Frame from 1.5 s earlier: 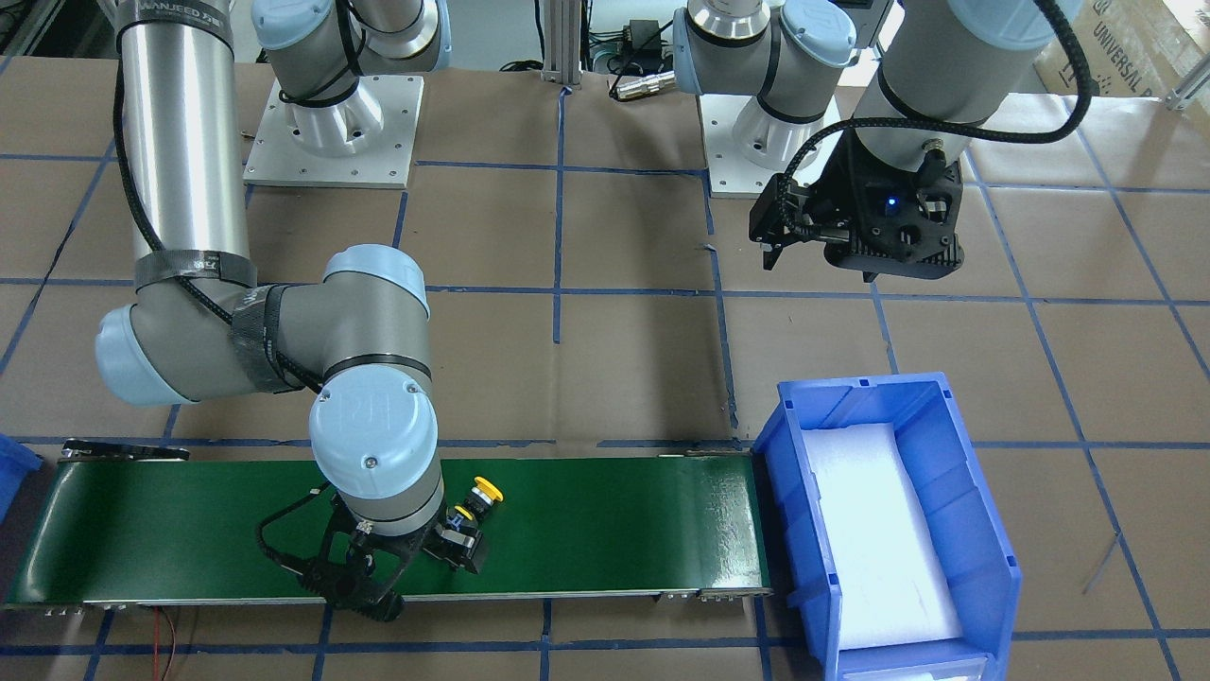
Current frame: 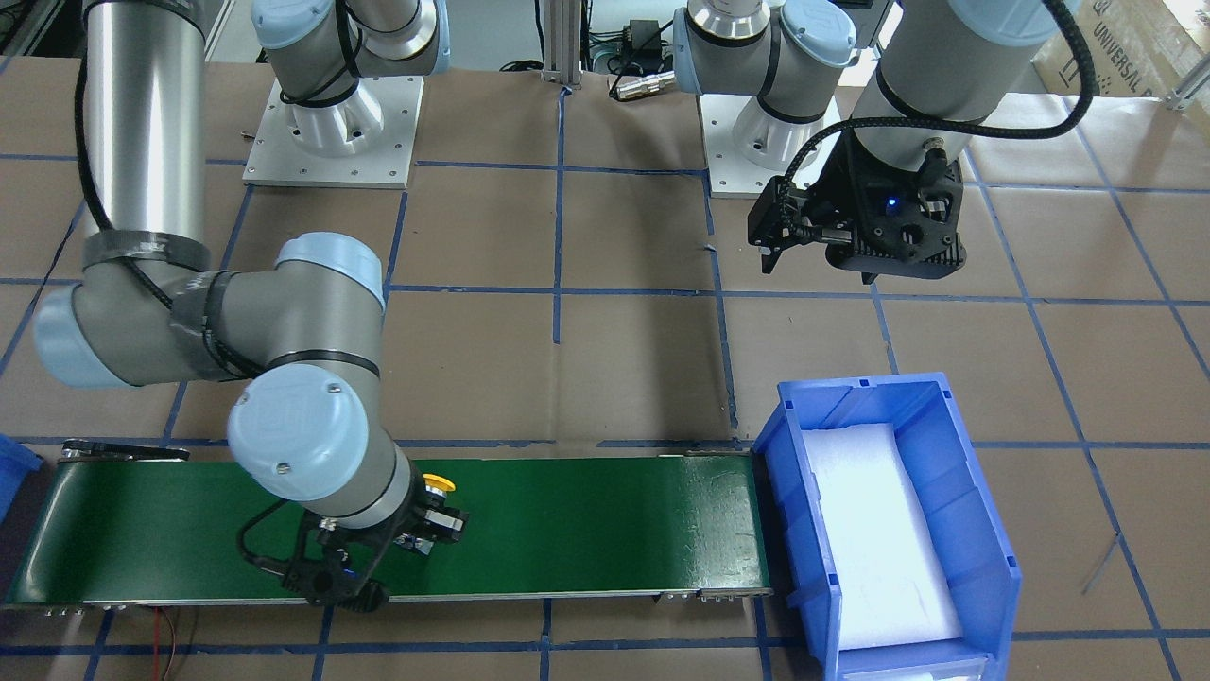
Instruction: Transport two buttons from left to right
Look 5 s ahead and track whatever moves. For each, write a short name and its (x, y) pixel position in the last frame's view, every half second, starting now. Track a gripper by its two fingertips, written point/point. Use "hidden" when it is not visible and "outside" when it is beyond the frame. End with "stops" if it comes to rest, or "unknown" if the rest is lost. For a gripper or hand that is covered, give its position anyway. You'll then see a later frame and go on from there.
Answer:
robot's left gripper: (859, 278)/(768, 268) (861, 277)/(770, 268) (856, 275)/(763, 263) (849, 267)/(757, 253) (851, 255)/(759, 242) stops
robot's right gripper: (436, 531)/(409, 523) (247, 491)/(217, 488) outside outside outside outside outside outside outside outside outside

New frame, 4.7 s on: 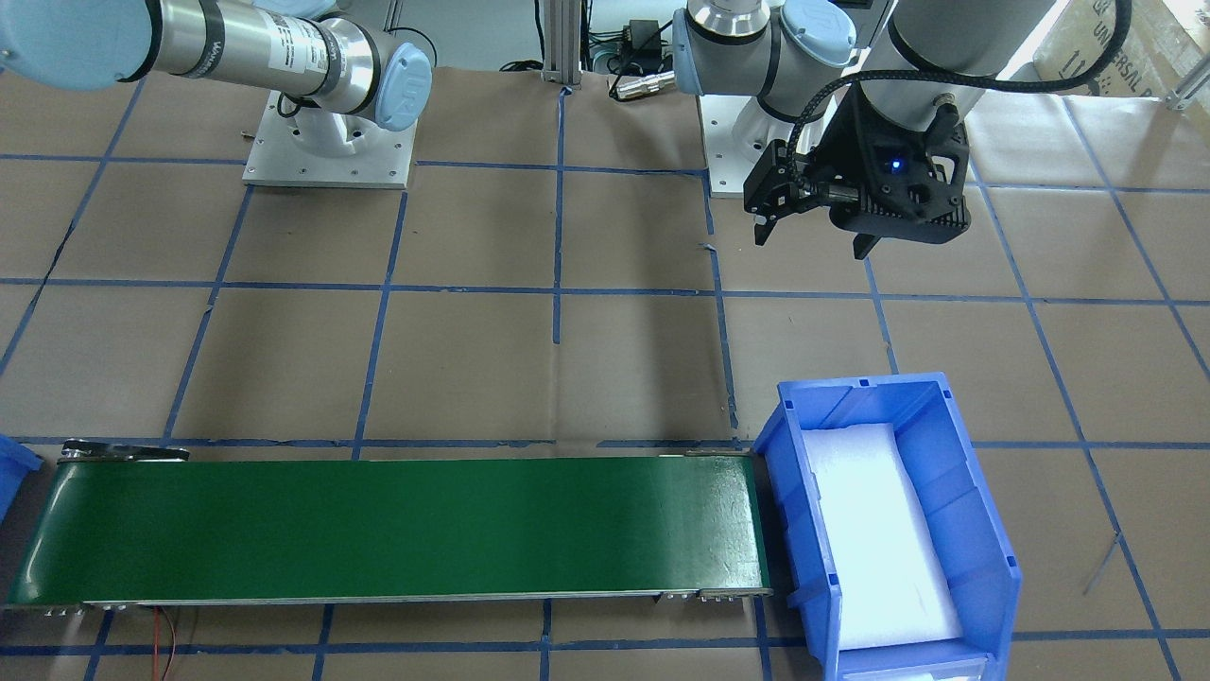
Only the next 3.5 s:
robot's right gripper: outside outside outside (247, 399)/(129, 397) (320, 303)/(208, 305) (335, 269)/(230, 271) (339, 261)/(235, 263) (343, 261)/(241, 263)

